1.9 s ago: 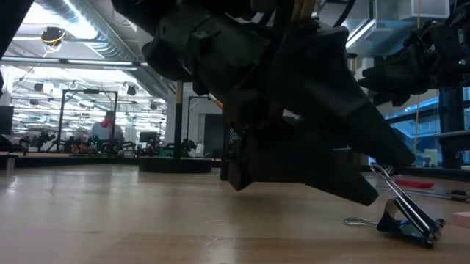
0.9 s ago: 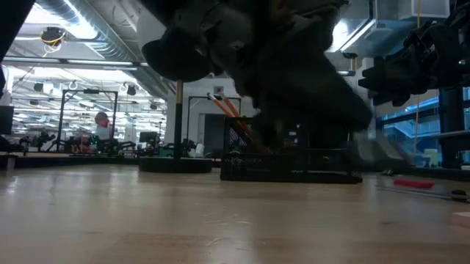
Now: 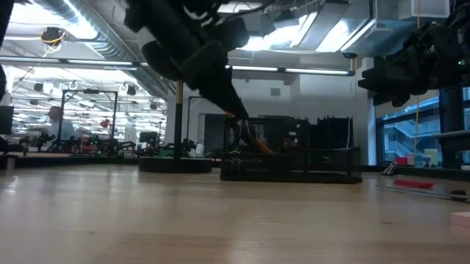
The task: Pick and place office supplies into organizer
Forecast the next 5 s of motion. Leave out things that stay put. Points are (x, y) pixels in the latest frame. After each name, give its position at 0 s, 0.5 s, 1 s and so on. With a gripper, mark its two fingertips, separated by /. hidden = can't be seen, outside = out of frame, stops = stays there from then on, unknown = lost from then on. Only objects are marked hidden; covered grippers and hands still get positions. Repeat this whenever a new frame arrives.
large black binder clip: (245, 144) (236, 159) (236, 165) stops
robot's left gripper: (246, 118)/(246, 118) (242, 131)/(242, 131) (238, 145)/(238, 145) (235, 152)/(235, 153) (228, 113)/(229, 114) (191, 76)/(190, 73) (175, 68)/(174, 64) (177, 61)/(177, 57) stops
robot's right gripper: (364, 73)/(360, 82) (364, 73)/(360, 81) (364, 73)/(360, 81) (364, 73)/(360, 81) (364, 73)/(360, 81) (364, 71)/(360, 83) (371, 107)/(375, 117) (384, 136)/(394, 143) (398, 166)/(413, 171) stops

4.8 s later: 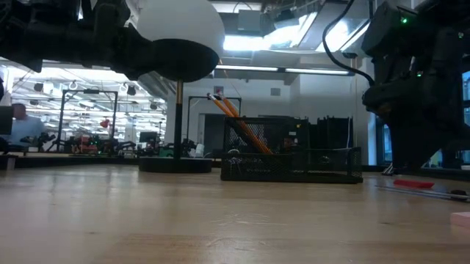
red eraser: (413, 183) (413, 183) (413, 183) (413, 183) (413, 183) (413, 183) (413, 183) (411, 184) (408, 184) (410, 184) (395, 177)
robot's left gripper: (178, 60)/(178, 56) (178, 63)/(178, 59) (178, 63)/(178, 60) (178, 64)/(178, 61) (178, 67)/(178, 63) stops
robot's right gripper: (400, 167)/(413, 171) (397, 166)/(415, 172) (397, 167)/(416, 173) (408, 189)/(426, 191) (407, 193)/(425, 188) (411, 194)/(430, 189) (417, 196)/(434, 191) (416, 197)/(425, 194) (414, 195)/(418, 192) (412, 193)/(414, 191) (387, 172)/(387, 173)

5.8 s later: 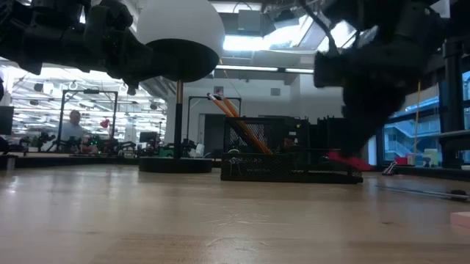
red eraser: (350, 161) (290, 131) (273, 141) (271, 145) (270, 145) (269, 145) (258, 170) stops
robot's right gripper: (345, 154)/(344, 156) (275, 114)/(276, 117) (266, 137)/(266, 138) (264, 136)/(265, 136) (265, 137)/(266, 137) (265, 137)/(266, 137) (265, 137)/(266, 137) (324, 112)/(326, 117) (357, 107)/(365, 108) (384, 137)/(395, 136) (396, 146)/(408, 143)

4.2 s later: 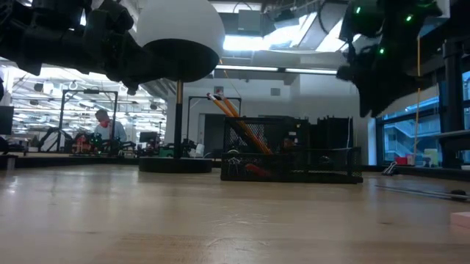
small black binder clip: (390, 169) (390, 169) (390, 169) (390, 169) (390, 169) (390, 169) (387, 169) (386, 169) (386, 169) (381, 166) (375, 163)
robot's right gripper: (363, 116)/(373, 117) (395, 144)/(406, 142) (391, 146)/(405, 143) (383, 146)/(408, 143) (378, 147)/(401, 145) (380, 173)/(403, 171) (374, 173)/(392, 172) (379, 172)/(387, 172) (379, 172)/(386, 172) (380, 172)/(385, 172) (380, 170)/(381, 170)

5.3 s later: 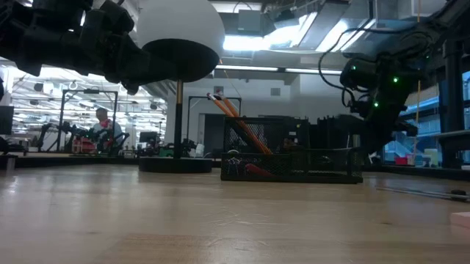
small black binder clip: (372, 161) (328, 119) (302, 91) (283, 101) (267, 130) (259, 151) (256, 160) (256, 162) (255, 165) stops
robot's right gripper: (362, 158)/(362, 158) (321, 125)/(321, 125) (295, 73)/(295, 73) (272, 84)/(272, 84) (256, 117)/(256, 117) (254, 140)/(254, 140) (253, 145)/(253, 145) (254, 147)/(255, 146) (252, 146)/(254, 143) (252, 99)/(257, 100) (400, 94)/(400, 111)

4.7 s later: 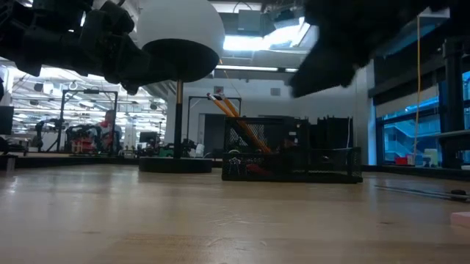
black and red scissors: (455, 195) (455, 195) (455, 195) (455, 195) (454, 195) (451, 195) (442, 190) (423, 179) (377, 107) (325, 20) (304, 19)
robot's left gripper: (176, 75)/(174, 71) (176, 73)/(174, 69) (176, 73)/(175, 69) (176, 73)/(175, 69) (176, 73)/(175, 69) (176, 74)/(176, 71) (176, 74)/(176, 71) (176, 74)/(176, 71) (177, 73)/(176, 69) (174, 53)/(171, 50) (227, 44)/(226, 45)
robot's right gripper: (289, 82)/(291, 92) outside outside outside outside outside outside outside (448, 123)/(445, 125) (331, 30)/(333, 34) (301, 29)/(306, 33)

